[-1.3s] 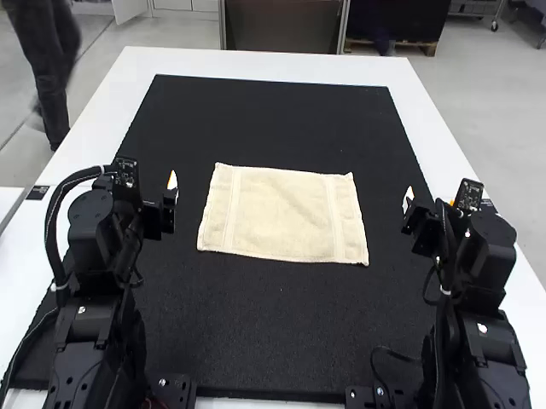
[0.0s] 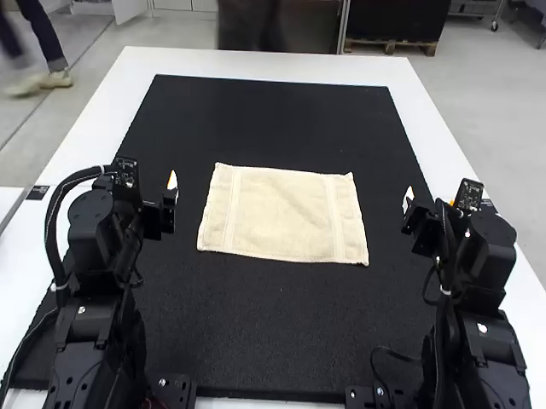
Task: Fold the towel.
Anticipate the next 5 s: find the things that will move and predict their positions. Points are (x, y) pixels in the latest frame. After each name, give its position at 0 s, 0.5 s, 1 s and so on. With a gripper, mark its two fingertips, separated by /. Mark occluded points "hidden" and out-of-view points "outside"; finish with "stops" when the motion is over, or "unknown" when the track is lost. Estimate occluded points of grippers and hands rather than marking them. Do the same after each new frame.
robot's left gripper: (128, 170)/(173, 175) (128, 170)/(173, 175) (102, 118)/(153, 121) (119, 64)/(165, 64) (151, 133)/(188, 135) (172, 171)/(205, 171) (183, 159)/(214, 159) (192, 169)/(222, 171) (196, 170)/(224, 174) (198, 166)/(226, 169) (200, 173)/(227, 176)
robot's right gripper: (411, 189)/(453, 197) (411, 189)/(453, 197) (418, 156)/(465, 155) (424, 90)/(468, 91) (406, 138)/(443, 144) (399, 156)/(435, 157) (368, 161)/(398, 158) (357, 167)/(385, 164) (348, 174)/(374, 170) (340, 173)/(365, 169) (337, 172)/(362, 168)

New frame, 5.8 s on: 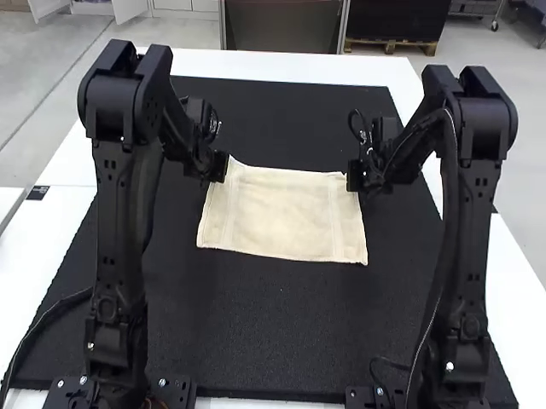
cream towel: (282, 213) (281, 212) (281, 211) (281, 214) (281, 220) (280, 227) (280, 234) stops
robot's left gripper: (221, 170)/(221, 170) (214, 173)/(214, 173) (211, 168)/(211, 168) (208, 177)/(208, 177) (204, 186)/(204, 186) (201, 199)/(201, 199) (199, 214)/(199, 214) (199, 215)/(200, 215) (179, 195)/(212, 199) (151, 188)/(186, 186) (151, 179)/(186, 176)
robot's right gripper: (349, 174)/(349, 174) (349, 166)/(349, 166) (351, 164)/(351, 164) (354, 168)/(354, 168) (357, 179)/(357, 179) (358, 199)/(358, 199) (358, 216)/(358, 216) (363, 210)/(363, 210) (357, 204)/(385, 206) (358, 219)/(384, 223) (355, 223)/(381, 226)

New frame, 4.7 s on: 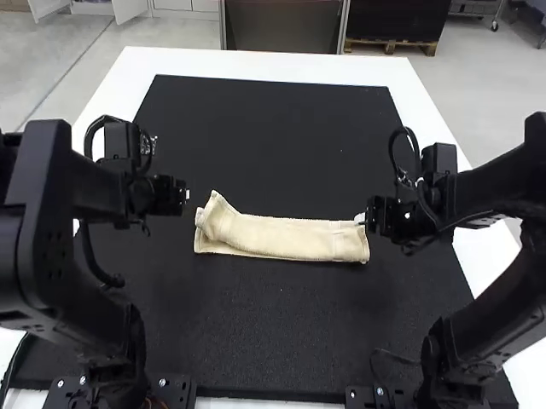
cream towel: (279, 236) (279, 236) (279, 236) (279, 236) (278, 236) (277, 234) (273, 231) (264, 230) (254, 229) (246, 228) (240, 227)
robot's left gripper: (152, 192)/(187, 190) (151, 179)/(186, 176) (150, 173)/(185, 168) (149, 171)/(185, 166) (149, 172)/(185, 165) (149, 171)/(185, 165) (148, 172)/(184, 164) (135, 167)/(171, 156) (133, 161)/(170, 150) stops
robot's right gripper: (357, 220)/(383, 223) (352, 226)/(378, 228) (346, 233)/(371, 233) (348, 233)/(369, 233) (354, 233)/(354, 233) (355, 224)/(355, 224) (347, 203)/(347, 203) (307, 198)/(307, 198) (272, 195)/(272, 195) (250, 194)/(250, 194) (235, 195)/(235, 195)

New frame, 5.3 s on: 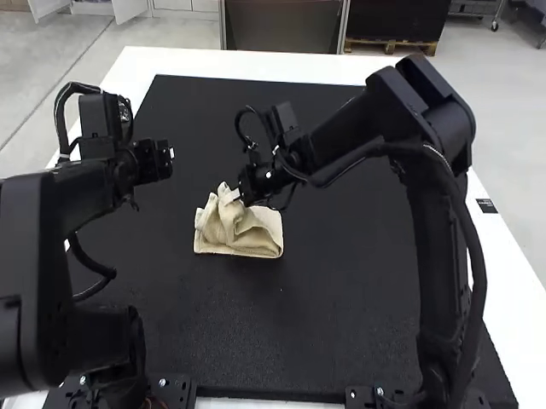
robot's right gripper: (225, 197)/(225, 197) (215, 202)/(215, 202) (209, 204)/(218, 200) (204, 193)/(213, 192) (208, 185)/(208, 185) (230, 194)/(230, 194) (226, 213)/(226, 213) (215, 223)/(215, 223) (203, 229)/(203, 229) (202, 226)/(202, 226) (210, 194)/(210, 194)

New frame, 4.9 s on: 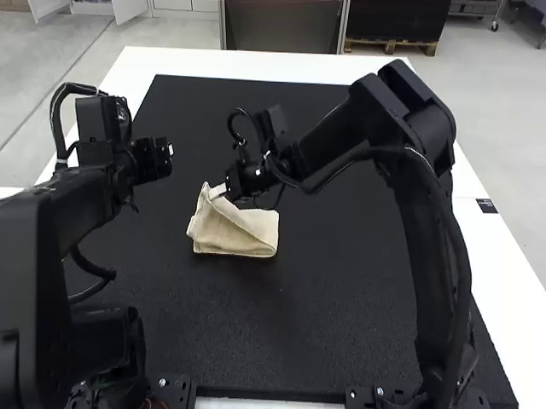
robot's left gripper: (131, 159)/(168, 146) (132, 158)/(168, 144) (132, 158)/(169, 144) (132, 158)/(169, 144) (131, 155)/(168, 141) (130, 149)/(167, 135) (129, 148)/(167, 133) (121, 108)/(160, 95) (111, 58)/(157, 48) (77, 22)/(134, 14) (62, 31)/(124, 25)
robot's right gripper: (210, 192)/(210, 192) (205, 214)/(205, 214) (199, 229)/(199, 229) (198, 206)/(198, 206) (209, 201)/(209, 201) (211, 226)/(211, 226) (215, 185)/(215, 185) (258, 69)/(258, 69) (351, 9)/(351, 9) (420, 7)/(420, 7) (457, 46)/(457, 46)

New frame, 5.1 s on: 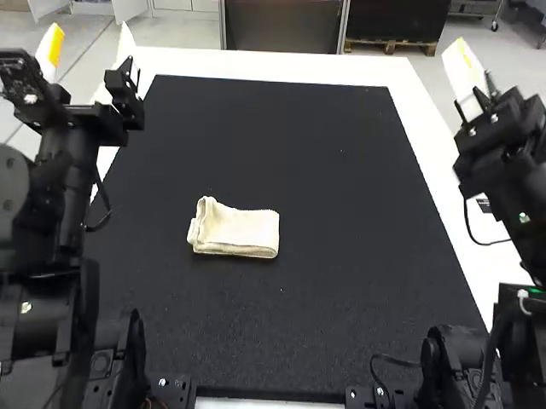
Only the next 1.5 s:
robot's left gripper: (63, 33)/(125, 28) (87, 81)/(144, 90) (120, 161)/(165, 162) (123, 173)/(167, 173)
robot's right gripper: (454, 49)/(462, 42) (431, 107)/(489, 95) (398, 182)/(439, 182) (396, 193)/(437, 191)

